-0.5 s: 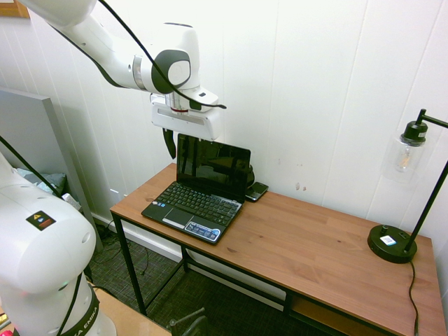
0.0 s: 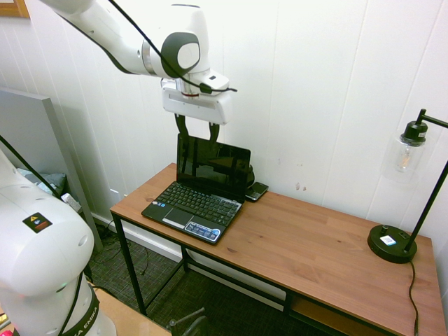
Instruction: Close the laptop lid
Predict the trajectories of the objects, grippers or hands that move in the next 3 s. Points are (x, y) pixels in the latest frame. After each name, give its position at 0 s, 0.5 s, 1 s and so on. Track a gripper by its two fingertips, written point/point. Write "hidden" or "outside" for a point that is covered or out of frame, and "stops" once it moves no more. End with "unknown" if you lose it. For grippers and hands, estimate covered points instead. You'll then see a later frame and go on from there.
gripper: (211, 150)/(189, 143) (224, 123)/(203, 118) (220, 125)/(200, 120) (220, 132)/(205, 127) (216, 141)/(210, 138) (209, 149)/(208, 149) (202, 158)/(202, 158)

